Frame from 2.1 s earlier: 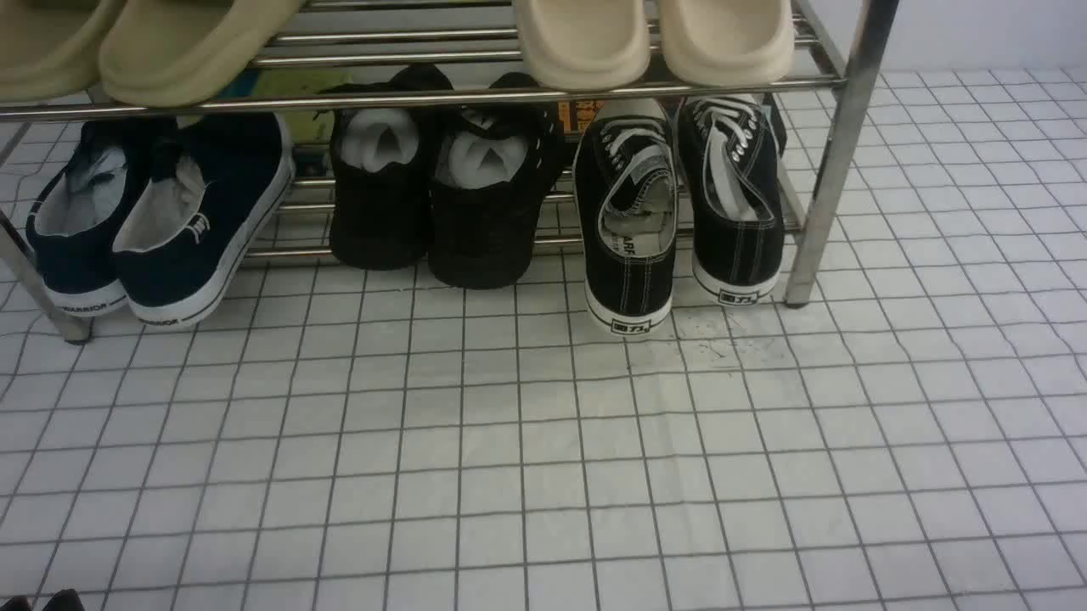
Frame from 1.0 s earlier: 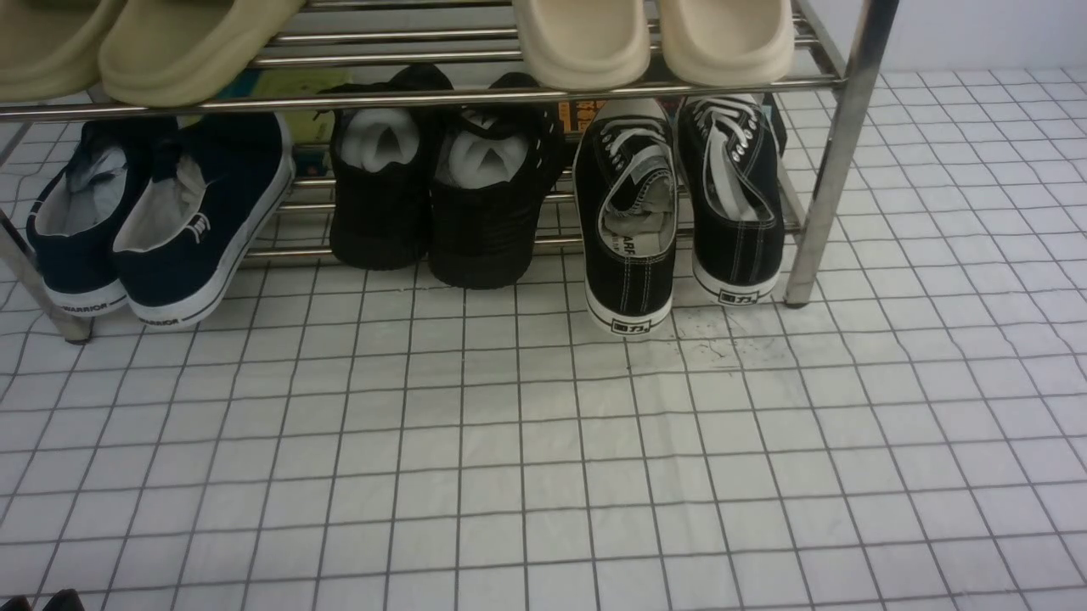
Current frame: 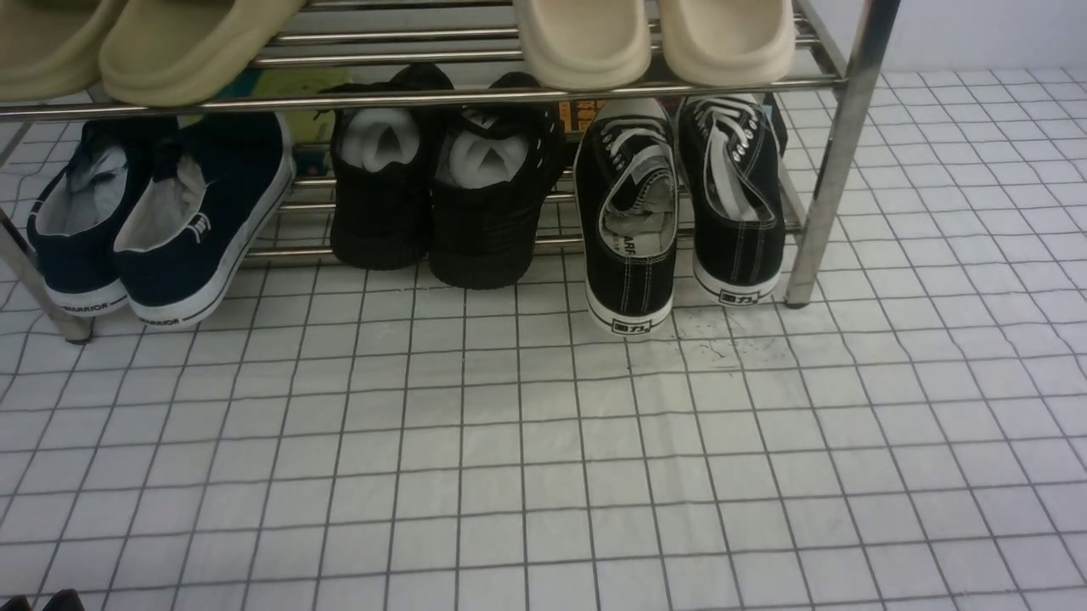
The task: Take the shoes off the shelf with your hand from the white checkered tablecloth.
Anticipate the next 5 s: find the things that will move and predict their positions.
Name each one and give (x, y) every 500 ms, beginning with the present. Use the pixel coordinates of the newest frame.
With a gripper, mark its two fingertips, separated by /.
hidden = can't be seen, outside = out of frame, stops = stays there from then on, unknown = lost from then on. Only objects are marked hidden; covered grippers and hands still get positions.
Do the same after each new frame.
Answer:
black canvas sneaker with white laces: (627, 216) (627, 216) (627, 216) (627, 216) (628, 219) (639, 227) (657, 244) (668, 303) (697, 449) (667, 400) (665, 407)
robot's right gripper: outside (1020, 520)/(1021, 520) (841, 431)/(842, 430) (640, 271)/(662, 264) (575, 247)/(625, 227) (608, 260)/(610, 259) (647, 286)/(649, 285) (662, 335)/(664, 333) (666, 520)/(669, 519) (643, 431)/(647, 429) (632, 432)/(639, 430)

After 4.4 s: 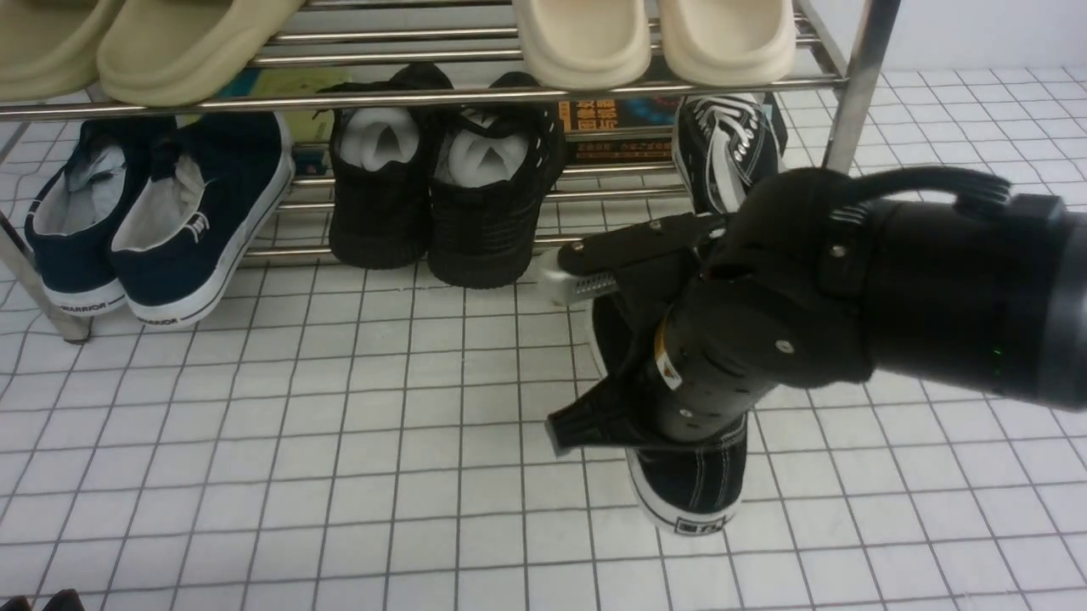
black canvas sneaker with white laces: (732, 195) (732, 195) (732, 195) (732, 195) (732, 195) (732, 195) (734, 197) (759, 209) (837, 278) (872, 416) (837, 405)
robot's left gripper: outside/(65, 609) outside/(65, 609) outside/(65, 609) outside/(64, 609) outside/(64, 609) outside/(64, 609) outside/(64, 609) outside/(63, 609) outside stops
robot's right gripper: (634, 433)/(638, 432) (639, 429)/(645, 428) (612, 431)/(627, 427) (619, 442)/(685, 418) (628, 311)/(648, 296) (710, 182)/(733, 174) (696, 242)/(744, 215) (759, 253)/(762, 251) (821, 300)/(824, 299) (844, 458)/(848, 457) (824, 451)/(828, 450)

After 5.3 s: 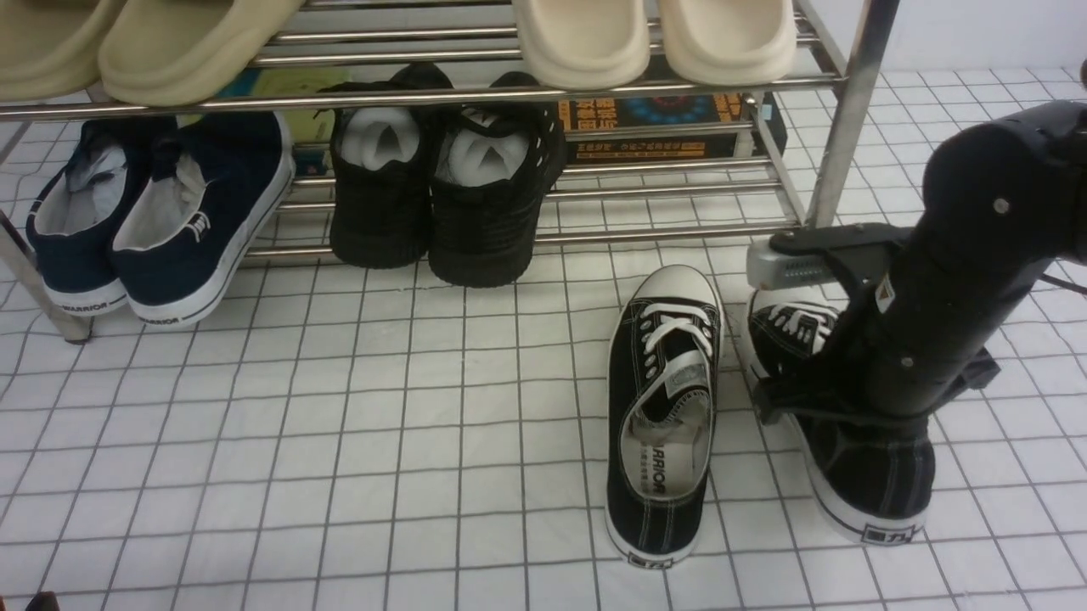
black canvas sneaker with white laces: (839, 407) (804, 405) (794, 418) (783, 431) stops
robot's right gripper: (822, 451)/(826, 450) (766, 429)/(772, 429) (774, 416)/(814, 410) outside outside outside outside outside outside stops

